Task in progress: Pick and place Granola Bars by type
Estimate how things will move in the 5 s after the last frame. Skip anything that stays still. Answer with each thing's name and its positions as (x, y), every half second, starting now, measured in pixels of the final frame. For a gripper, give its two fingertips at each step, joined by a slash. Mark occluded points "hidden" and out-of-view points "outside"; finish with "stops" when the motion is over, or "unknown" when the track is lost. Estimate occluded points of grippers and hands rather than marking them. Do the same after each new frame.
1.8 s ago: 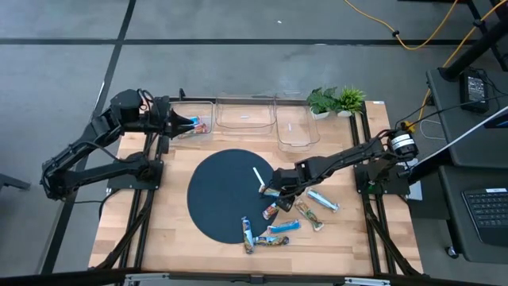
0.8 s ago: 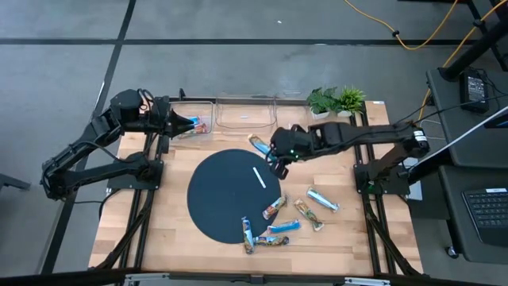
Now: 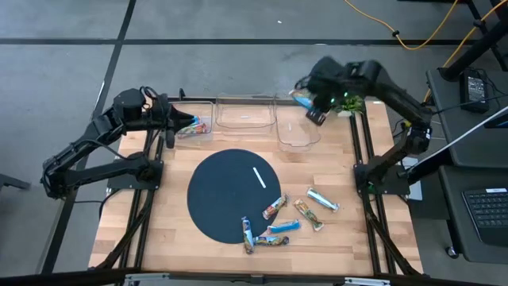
blue and brown granola bar: (305, 101) (305, 98) (300, 106) (298, 117) (299, 124) (298, 130) stops
robot's left gripper: (194, 117)/(195, 120) (198, 118)/(199, 120) (201, 119)/(202, 121) (205, 118)/(206, 121) stops
robot's right gripper: (314, 107)/(314, 107) (313, 96)/(313, 96) (306, 110)/(306, 110) (302, 120)/(302, 120) (304, 126)/(304, 126) (302, 126)/(304, 124) (294, 119)/(296, 116) (310, 137)/(311, 133) (323, 168)/(323, 165) (324, 197)/(326, 195) (324, 205)/(330, 200)

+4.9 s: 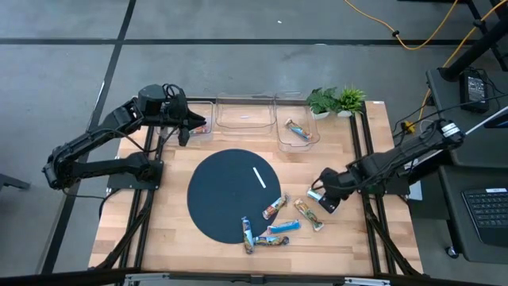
blue and white granola bar: (322, 199) (322, 200) (322, 201) (321, 192) (319, 171) (316, 151) (313, 131) (310, 100) (306, 99) (299, 110) (297, 114)
robot's right gripper: (324, 204)/(328, 201) (327, 207)/(335, 199) (329, 206)/(332, 202) (331, 202)/(331, 201) (322, 182)/(322, 181) (314, 155)/(315, 154) (312, 139)/(312, 139) (313, 109)/(313, 109) (309, 108)/(310, 107) (304, 119)/(304, 119) (301, 121)/(302, 121)

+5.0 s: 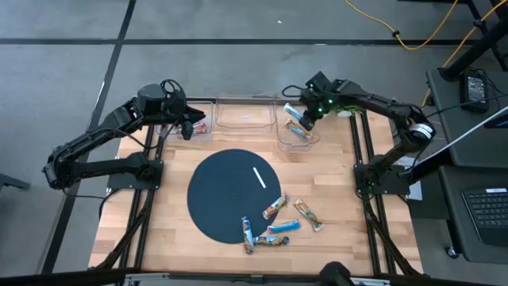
robot's left gripper: (204, 113)/(205, 116) (204, 113)/(205, 115) (204, 113)/(205, 116) (204, 113)/(205, 116) (204, 113)/(205, 116) (203, 116)/(204, 119) (203, 117)/(204, 119) (203, 117)/(204, 119) (203, 117)/(204, 119) (201, 120)/(202, 123) (200, 122)/(201, 125)
robot's right gripper: (301, 121)/(302, 121) (300, 124)/(301, 123) (299, 124)/(300, 123) (298, 123)/(301, 120) (296, 118)/(298, 114) (301, 136)/(302, 130) (313, 170)/(311, 164) (318, 190)/(316, 184) (313, 204)/(314, 200) (311, 204)/(314, 199) (311, 218)/(315, 214)

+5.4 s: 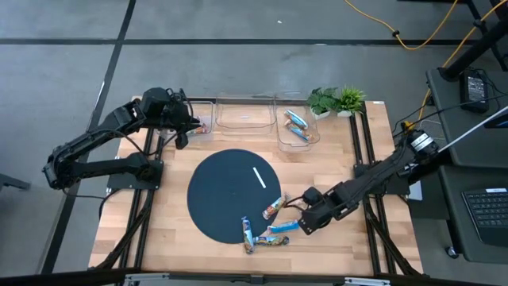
green granola bar: (309, 214) (309, 214) (308, 214) hidden hidden (306, 167) (307, 137) (315, 98) (311, 96) (302, 111) (295, 123)
robot's right gripper: (307, 224)/(318, 215) (307, 227)/(322, 217) (310, 226)/(320, 219) (316, 225)/(317, 224) (314, 210)/(315, 210) (309, 179)/(309, 179) (308, 148)/(308, 148) (322, 107)/(323, 107) (314, 107)/(314, 107) (306, 125)/(306, 125) (300, 132)/(300, 131)

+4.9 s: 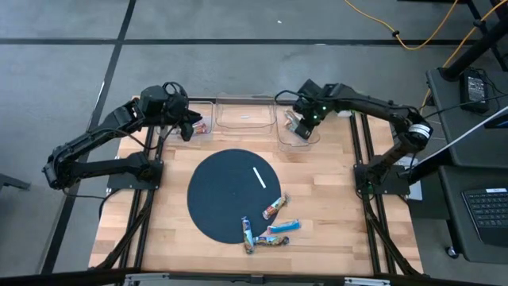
green granola bar: (295, 122) (293, 126) (291, 130) (289, 133) stops
robot's left gripper: (200, 115)/(202, 118) (200, 115)/(202, 117) (200, 115)/(202, 117) (200, 115)/(202, 117) (200, 115)/(202, 117) (200, 115)/(202, 117) (201, 117)/(202, 119) (201, 117)/(202, 119) (201, 120)/(202, 122) (198, 125)/(199, 128) (199, 127)/(200, 130)
robot's right gripper: (300, 130)/(301, 129) (297, 136)/(297, 135) (297, 138)/(297, 138) (295, 138)/(297, 136) (293, 135)/(294, 132) (298, 134)/(299, 129) (301, 156)/(300, 151) (293, 173)/(291, 168) (288, 190)/(282, 180) (284, 200)/(279, 186) (286, 206)/(281, 194)

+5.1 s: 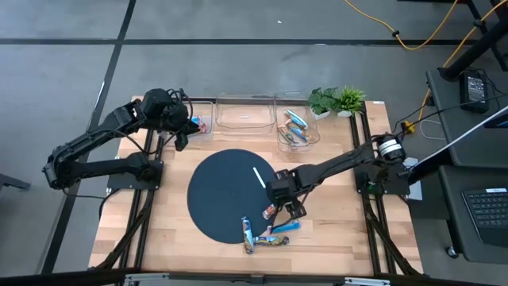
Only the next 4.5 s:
red granola bar: (275, 207) (274, 205) (277, 190) (280, 175) (278, 148) (267, 128) (261, 123) (256, 121) (251, 119) (249, 119)
robot's left gripper: (199, 127)/(200, 130) (199, 127)/(200, 130) (199, 127)/(200, 130) (199, 127)/(200, 130) (200, 129)/(201, 131) (210, 123)/(211, 127) (224, 119)/(225, 129) (238, 119)/(239, 131) (241, 116)/(243, 128) (241, 118)/(242, 121)
robot's right gripper: (287, 206)/(282, 194) (286, 203)/(284, 196) (290, 191)/(290, 190) (292, 176)/(292, 175) (287, 151)/(287, 150) (278, 128)/(278, 127) (264, 124)/(264, 123) (261, 123)/(261, 122) stops

